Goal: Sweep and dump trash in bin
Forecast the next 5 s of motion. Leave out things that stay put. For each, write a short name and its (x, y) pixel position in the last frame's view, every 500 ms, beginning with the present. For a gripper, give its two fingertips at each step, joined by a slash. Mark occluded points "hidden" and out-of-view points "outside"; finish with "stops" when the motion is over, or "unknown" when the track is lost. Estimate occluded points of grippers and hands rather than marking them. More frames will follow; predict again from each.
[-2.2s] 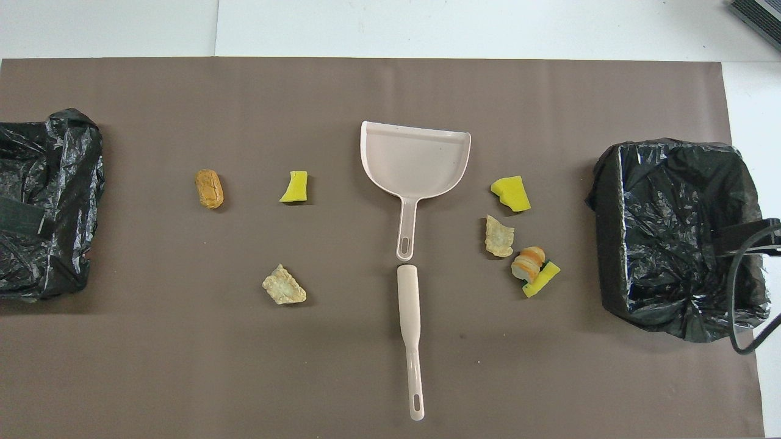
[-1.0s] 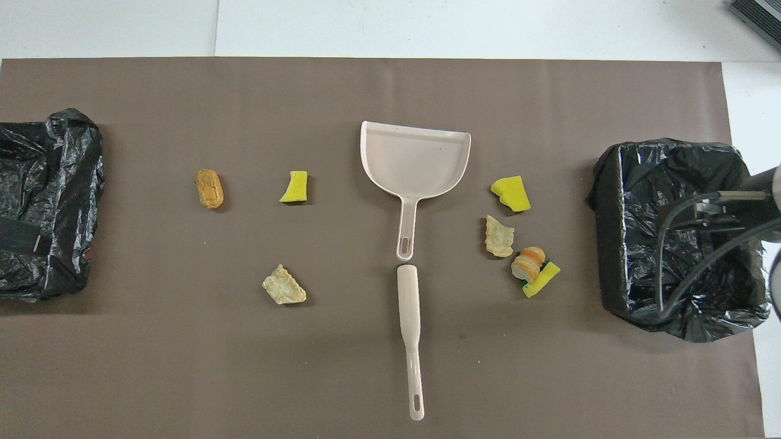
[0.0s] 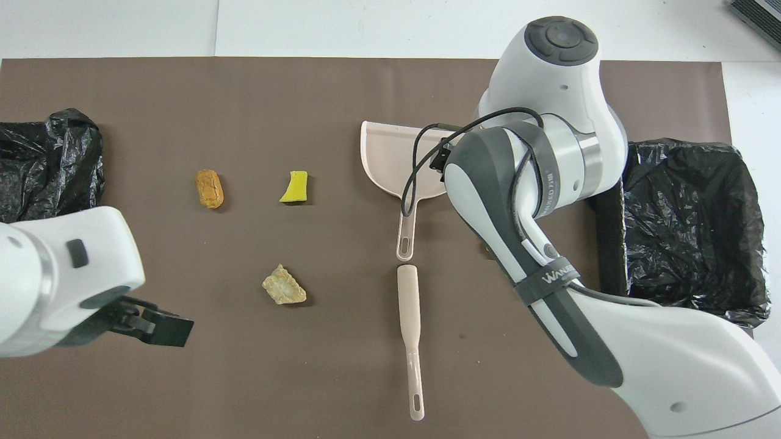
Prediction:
pale pink dustpan: (415, 168) (415, 168) (415, 168) (415, 168) (416, 167) (426, 158) (451, 137) (464, 152) (440, 190) (399, 220) (397, 226)
pale pink hand brush: (411, 338) (411, 338) (411, 338) (411, 338) (409, 339) (382, 346) (324, 358) (282, 321) (267, 238) (290, 171) (313, 186)
flat beige pastry piece: (284, 287) (284, 287) (284, 287) (284, 287) (284, 287) (284, 287) (283, 286) (241, 270) (231, 262) stops
robot's left gripper: (179, 325)/(110, 301) (331, 360)/(273, 346) (417, 371)/(367, 364) (432, 368)/(386, 364) (417, 360)/(402, 359) (385, 365)/(372, 364) (333, 378)/(319, 380) (290, 338)/(277, 342) (273, 250)/(260, 256) (308, 183)/(298, 189) (325, 197)/(315, 203)
robot's right gripper: (493, 189)/(445, 178) (438, 210)/(392, 202) (433, 221)/(389, 213) (427, 230)/(383, 223) (419, 233)/(393, 229) (419, 228)/(404, 226) (479, 204)/(462, 206) (531, 201)/(518, 212) (513, 215)/(507, 229) (469, 234)/(464, 249) (469, 237)/(464, 251)

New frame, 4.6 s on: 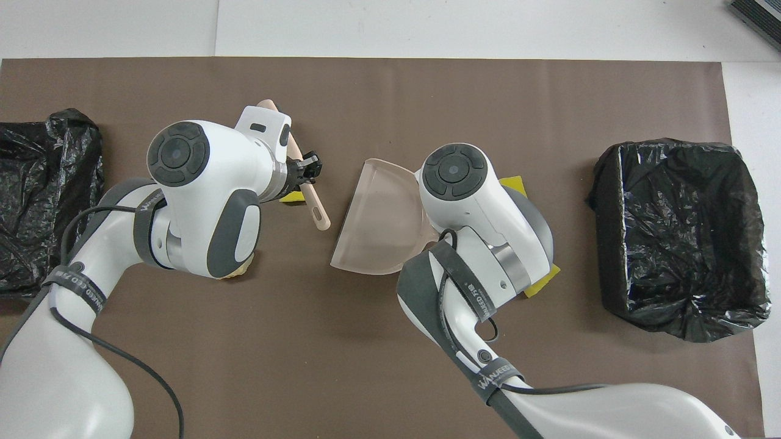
pale pink dustpan: (394, 223) (396, 227) (389, 242) (384, 255) (386, 262) stops
pale pink hand brush: (294, 163) (311, 191) (282, 234) (247, 275) (190, 296) (233, 296) (276, 296) (321, 304) (303, 283) (216, 222) (172, 196)
small yellow sponge piece: (295, 187) hidden hidden (270, 240) (272, 240) (296, 242) (320, 244) (358, 253) (373, 257) stops
flat beige pastry piece: (231, 261) (231, 261) hidden hidden (235, 261) (273, 265) (312, 269) (358, 282) (373, 289) stops
robot's left gripper: (310, 178)/(299, 184) (325, 204)/(315, 210) (308, 263)/(297, 269) (260, 282)/(247, 288) (194, 309)/(179, 315) (219, 303)/(205, 305) (269, 303)/(257, 302) (330, 330)/(317, 327) (321, 312)/(307, 310) (216, 243)/(202, 242) (147, 202)/(133, 199)
robot's right gripper: (467, 235)/(463, 250) (469, 237)/(465, 252) (469, 244)/(465, 258) (453, 267)/(448, 282) (456, 274)/(453, 288) stops

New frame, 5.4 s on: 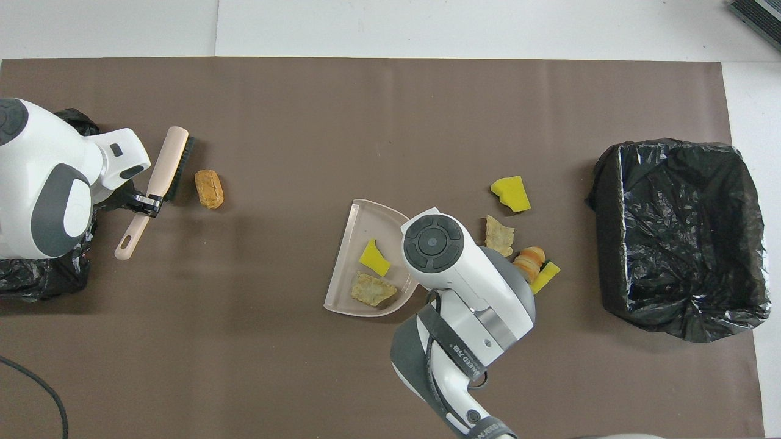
pale pink dustpan: (384, 263) (384, 263) (384, 263) (384, 263) (415, 248) (465, 225) (607, 204) (732, 233) (749, 238) (766, 242) (780, 245)
pale pink hand brush: (156, 189) (216, 220) (295, 259) (320, 282) (307, 318) (297, 363) (350, 406) (360, 409) stops
golden brown bread nugget: (210, 189) (249, 209) (325, 241) (363, 255) (400, 241) (449, 219) (588, 197) (711, 227) (729, 232) (746, 236) (752, 240)
small yellow sponge piece: (373, 257) (373, 257) (373, 257) (390, 262) (430, 252) (482, 233) (622, 215) (746, 240) (758, 242) (770, 243) (778, 244)
flat beige pastry piece: (372, 289) (372, 289) (372, 289) (377, 291) (409, 279) (457, 260) (595, 242) (719, 271) (733, 275) (747, 279) (752, 282)
robot's left gripper: (152, 211)/(139, 208) (210, 240)/(199, 236) (299, 284)/(288, 279) (323, 306)/(311, 301) (290, 335)/(277, 331) (303, 387)/(288, 385) (357, 431)/(343, 430) (365, 430)/(341, 431) (370, 376)/(320, 379) (284, 296)/(224, 293) (161, 271)/(88, 264)
robot's right gripper: (457, 274)/(453, 289) (457, 274)/(454, 289) (457, 274)/(454, 289) (458, 274)/(454, 289) (465, 272)/(461, 287) (550, 244)/(545, 261) (709, 226)/(705, 244) outside outside outside outside

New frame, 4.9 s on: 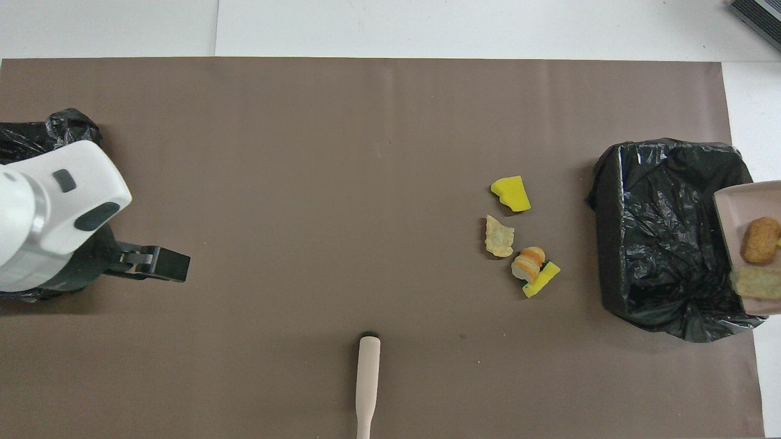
pale pink dustpan: (780, 245) (780, 245) (780, 247) (780, 245) (780, 240) (776, 234) (749, 211) (638, 173) (523, 171) (421, 180) (376, 185)
golden brown bread nugget: (761, 240) (697, 238) (689, 246) (689, 246) (689, 246) (689, 246) hidden (689, 246) stops
small yellow sponge piece: (780, 244) (763, 245) (769, 249) (766, 247) (745, 242) (724, 240) hidden hidden (724, 240) stops
flat beige pastry piece: (759, 283) (715, 278) (719, 277) (719, 277) (719, 277) (719, 277) (719, 277) hidden (719, 277) stops
robot's left gripper: (177, 272)/(107, 266) (121, 262)/(44, 254) (115, 256)/(38, 250) (86, 243)/(8, 237) (83, 238)/(4, 231) stops
robot's right gripper: outside outside outside outside outside outside outside (735, 228)/(719, 244) (568, 243)/(549, 249) (425, 253)/(408, 252) (364, 259)/(349, 257)

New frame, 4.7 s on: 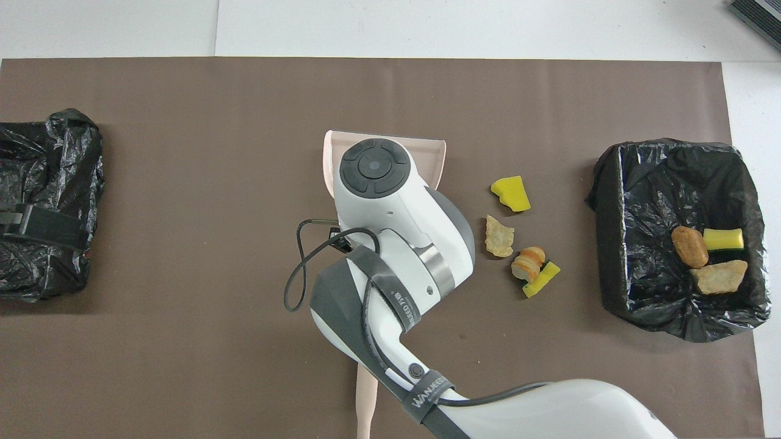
pale pink dustpan: (382, 183) (372, 186) (365, 188) stops
robot's left gripper: (79, 240)/outside (79, 240)/outside (79, 240)/outside (79, 240)/outside (80, 240)/outside (91, 238)/(11, 234) (201, 209)/(131, 199) (325, 230)/(272, 219) (364, 225)/(318, 218) (385, 238)/(342, 231) (383, 233)/(343, 228)
robot's right gripper: (383, 256)/(367, 255) (364, 257)/(349, 255) (367, 254)/(352, 253) (382, 248)/(342, 246) (425, 277)/(369, 274) (406, 374)/(351, 367) outside/(348, 432) outside outside outside outside

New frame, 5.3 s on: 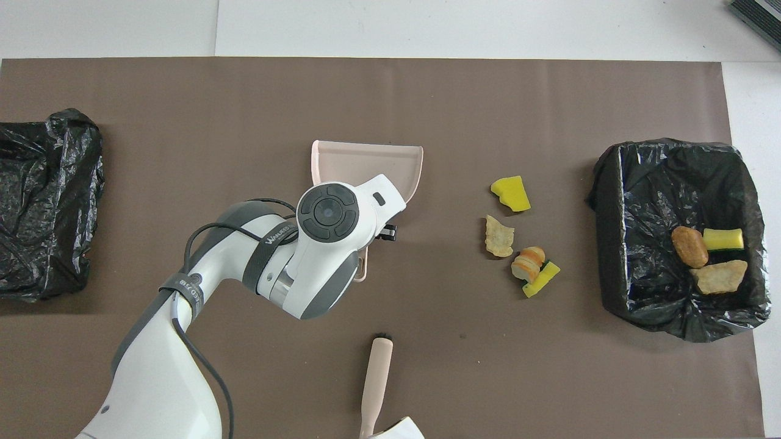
pale pink dustpan: (365, 188) (365, 188) (354, 200) (352, 227) (353, 253) (355, 265) stops
pale pink hand brush: (371, 410) (389, 404) (486, 350) (574, 281) (553, 292) (498, 297) (448, 295) (474, 279) (526, 251) (530, 228) (467, 271)
wide yellow sponge piece: (511, 193) (511, 193) (511, 193) (511, 193) (511, 193) (511, 193) (511, 193) (511, 193) (511, 193) (499, 200) (441, 237)
beige and orange pastry piece: (499, 238) (499, 238) (499, 238) (499, 238) (496, 238) (463, 236) (410, 233) (393, 229) stops
orange striped mini croissant: (527, 263) (527, 263) (527, 263) (527, 263) (522, 264) (471, 269) (417, 266) (420, 263) (422, 262) (421, 261) (417, 256)
narrow yellow sponge piece: (542, 279) (542, 279) (542, 279) (542, 279) hidden (486, 291) (428, 287) (448, 270) (461, 260) (457, 261) (438, 270)
robot's left gripper: (369, 230)/(350, 226) (360, 231)/(345, 228) (326, 247)/(314, 237) (309, 249)/(303, 235) (306, 275)/(303, 259) (305, 286)/(302, 271) stops
robot's right gripper: outside outside (518, 385)/(502, 385) (601, 320)/(585, 323) (577, 328)/(563, 331) (515, 334)/(502, 335) (444, 340)/(431, 341) (513, 312)/(499, 314) (572, 256)/(558, 260) (553, 265)/(540, 269) (460, 320)/(448, 323)

